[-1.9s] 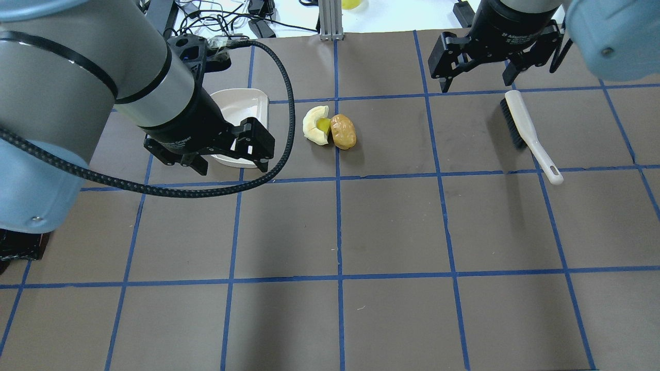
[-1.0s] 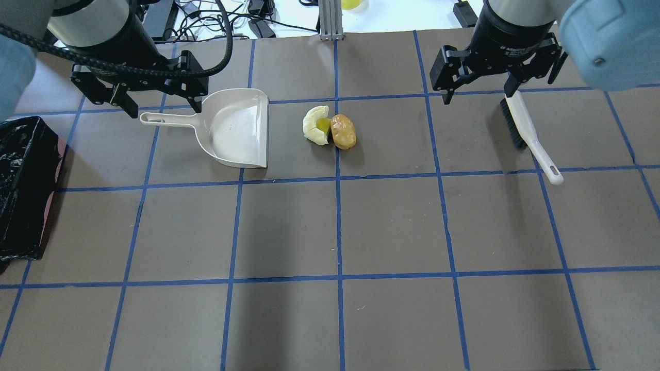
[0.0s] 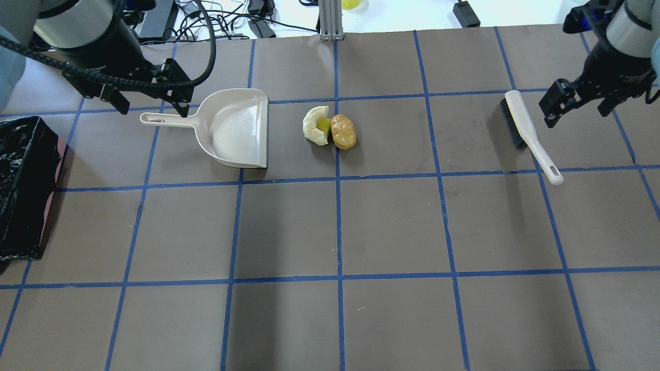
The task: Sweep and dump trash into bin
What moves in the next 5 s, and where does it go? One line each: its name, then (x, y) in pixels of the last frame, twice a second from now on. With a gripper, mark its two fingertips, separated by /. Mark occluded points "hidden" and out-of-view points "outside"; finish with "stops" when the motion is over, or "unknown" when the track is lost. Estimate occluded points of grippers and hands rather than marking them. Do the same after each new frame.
white hand brush with black bristles: (528, 133) (528, 133) (528, 133) (528, 133) (528, 133) (528, 133) (528, 133) (530, 131) (516, 123) (488, 117) (440, 119)
robot's left gripper: (132, 111)/(186, 113) (111, 111)/(151, 126) (131, 108)/(144, 137) (152, 99)/(149, 131) (159, 90)/(153, 119) (166, 95)/(160, 123) (168, 103)/(162, 129) (168, 109)/(164, 130) (170, 116)/(168, 126) (171, 114)/(169, 124) (176, 113)/(174, 123)
robot's right gripper: (549, 123)/(599, 113) (536, 141)/(580, 133) (535, 149)/(576, 144) (526, 159)/(565, 155) (528, 167)/(566, 164) (529, 169)/(564, 166) (532, 170)/(558, 168) (539, 169)/(549, 168) (527, 157)/(537, 157) (490, 154)/(501, 154) (434, 155)/(445, 156)

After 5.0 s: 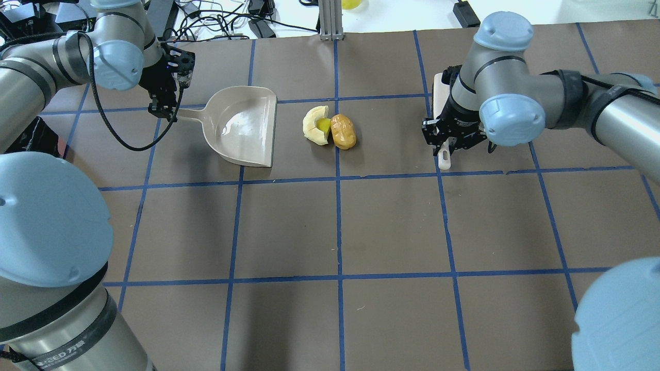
white hand brush with black bristles: (441, 118) (398, 123) (360, 127) (321, 130) (286, 131) (255, 128) (238, 128) (243, 129) (259, 137) (280, 132) (326, 117)
pale curved croissant: (313, 125) (307, 123) (292, 120) (278, 116) (258, 116) (232, 119) hidden (224, 116) (226, 116) (228, 115) (233, 111)
yellow and green sponge: (324, 126) (317, 125) (303, 123) (289, 121) (280, 120) hidden hidden hidden hidden (246, 115) (262, 114)
golden-brown bread roll: (343, 132) (343, 132) hidden hidden hidden hidden hidden hidden hidden (259, 123) (288, 120)
robot's right gripper: (436, 154)/(447, 156) (387, 170)/(398, 172) (356, 188)/(367, 189) (322, 178)/(332, 180) (285, 166)/(295, 169) (247, 162)/(257, 166) (226, 162)/(236, 166) (231, 163)/(241, 166) (245, 177)/(255, 181) (274, 172)/(284, 175) (325, 159)/(335, 161)

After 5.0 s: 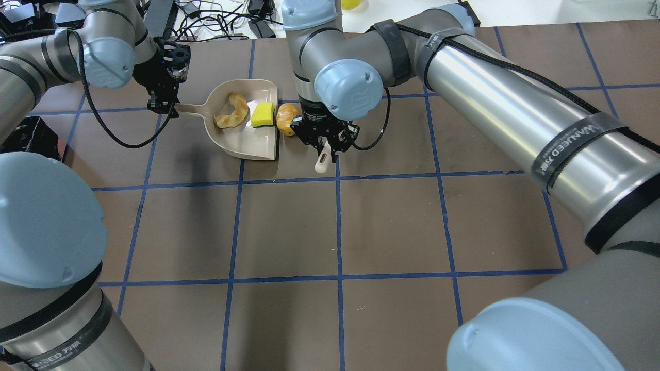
white hand brush with black bristles: (326, 116) (326, 125) (303, 133) (280, 139) (254, 136) (233, 134) (218, 146) (208, 152) (205, 150) (203, 149) (199, 146)
golden-brown bread roll: (288, 120) (285, 122) hidden hidden (262, 95) (258, 95) (260, 93) (257, 96) (248, 100) hidden hidden
robot's right gripper: (324, 158)/(334, 161) (327, 166)/(337, 168) (297, 173)/(307, 176) (275, 178)/(285, 181) (240, 172)/(249, 176) (215, 167)/(224, 172) (197, 179)/(207, 183) (186, 186)/(196, 191) (183, 181)/(193, 187) (176, 180)/(186, 187) (168, 172)/(177, 180)

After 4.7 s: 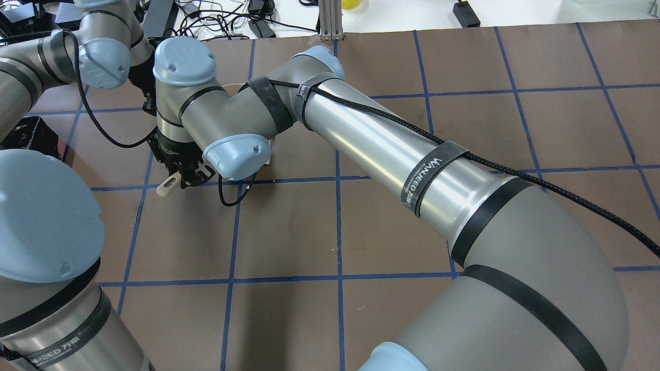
beige dustpan: (223, 121) (223, 121) (224, 122) (224, 122) (224, 122) (225, 122) (225, 122) (223, 119) (214, 110) (194, 94) (130, 83)
white hand brush with black bristles: (202, 148) (197, 144) (193, 141) (195, 141) (198, 140) (203, 137) (200, 136) (223, 142) (274, 140) (344, 113) (419, 99)
pale curved croissant: hidden hidden hidden hidden hidden hidden hidden hidden hidden (189, 94) (126, 87)
yellow and green sponge: hidden hidden hidden hidden hidden hidden hidden hidden hidden (204, 89) (141, 78)
golden-brown bread roll: hidden hidden hidden hidden hidden (249, 95) hidden hidden hidden (206, 65) (143, 55)
robot's left gripper: (174, 111)/(172, 121) (174, 112)/(172, 121) (174, 112)/(172, 121) (175, 112)/(173, 122) (175, 112)/(173, 122) (174, 112)/(173, 122) (175, 112)/(173, 122) (174, 112)/(172, 122) (163, 110)/(162, 120) (140, 105)/(140, 115) (78, 87)/(77, 96)
robot's right gripper: (174, 178)/(184, 185) (163, 169)/(173, 177) (161, 163)/(170, 172) (164, 161)/(174, 170) (170, 167)/(180, 175) (179, 164)/(189, 171) (167, 159)/(176, 167) (199, 172)/(208, 179) (256, 182)/(266, 187) (338, 156)/(350, 158) (427, 135)/(439, 135)

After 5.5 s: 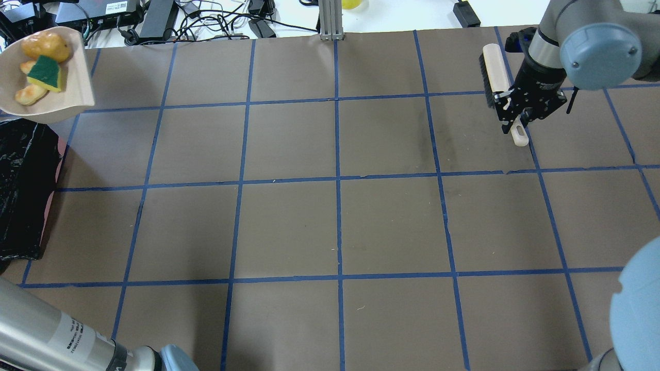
beige dustpan: (35, 77) (2, 105) hidden hidden hidden hidden hidden hidden hidden (23, 117) (115, 87)
white hand brush with black bristles: (502, 91) (518, 103) (523, 115) (525, 120) (526, 123) stops
yellow and green sponge: (45, 73) (0, 107) hidden hidden hidden hidden hidden hidden hidden hidden hidden
golden-brown bread roll: (47, 47) (0, 78) hidden hidden hidden hidden (6, 179) hidden hidden hidden hidden
robot's left gripper: outside outside outside outside outside outside outside outside outside outside (43, 81)/(38, 92)
robot's right gripper: (504, 132)/(516, 132) (520, 142)/(531, 142) (529, 153)/(540, 153) (532, 158)/(542, 157) (530, 160)/(542, 160) (523, 150)/(560, 148) (547, 114)/(593, 113) (553, 88)/(605, 91) (515, 81)/(568, 81) (467, 90)/(520, 86) (461, 96)/(513, 92)

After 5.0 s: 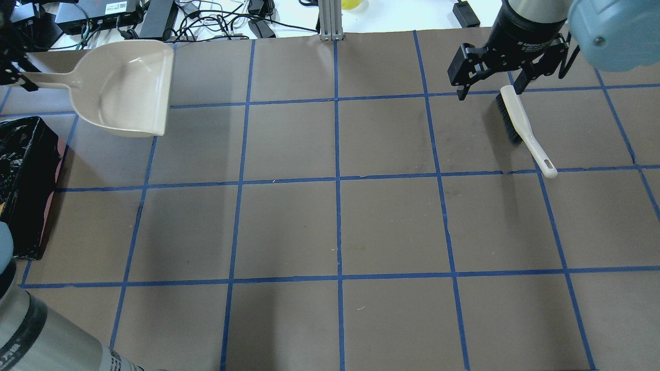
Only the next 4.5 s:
beige dustpan: (111, 87) (195, 111) (233, 126) (224, 131) stops
robot's left gripper: (38, 80)/(33, 92) (140, 109)/(137, 119) (176, 118)/(174, 128) (171, 118)/(168, 128) (171, 124)/(168, 133) (170, 109)/(166, 129) (151, 72)/(149, 102) (114, 57)/(125, 87) (97, 77)/(130, 95) (119, 103)/(168, 112)

